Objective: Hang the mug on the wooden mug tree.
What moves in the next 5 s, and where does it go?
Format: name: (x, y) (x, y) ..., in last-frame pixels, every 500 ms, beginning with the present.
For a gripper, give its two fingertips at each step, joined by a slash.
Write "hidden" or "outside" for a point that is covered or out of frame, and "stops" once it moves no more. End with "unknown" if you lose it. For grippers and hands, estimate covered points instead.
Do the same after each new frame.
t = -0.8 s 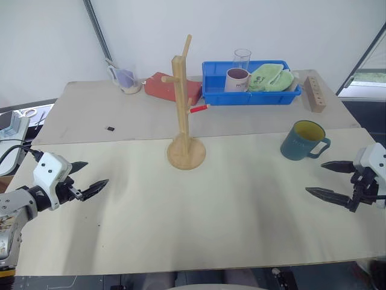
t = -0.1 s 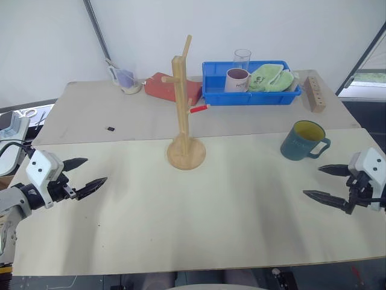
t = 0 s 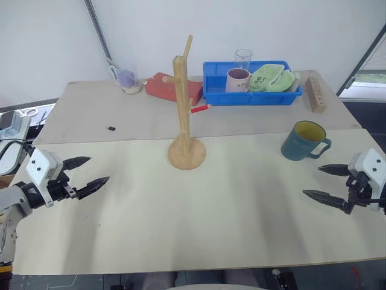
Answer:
teal mug with yellow interior: (303, 140) (303, 140) (303, 140) (303, 140) (303, 140) (299, 143) (294, 147) (261, 138) (228, 127) (211, 124) (204, 127)
left gripper: (90, 158)/(110, 177) (182, 134)/(189, 167) (209, 146)/(213, 179) (221, 151)/(224, 184) (223, 151)/(226, 185) (215, 149)/(220, 182) (201, 146)/(208, 178) (166, 144)/(177, 173) (158, 137)/(171, 165) (155, 131)/(170, 158) (147, 130)/(163, 156)
right gripper: (318, 169)/(302, 191) (330, 170)/(305, 185) (345, 162)/(315, 168) (345, 154)/(315, 158) (335, 147)/(310, 152) (324, 141)/(307, 148) (312, 137)/(306, 143) (268, 113)/(267, 119) (227, 100)/(227, 104) (207, 96)/(207, 101) (215, 95)/(215, 109)

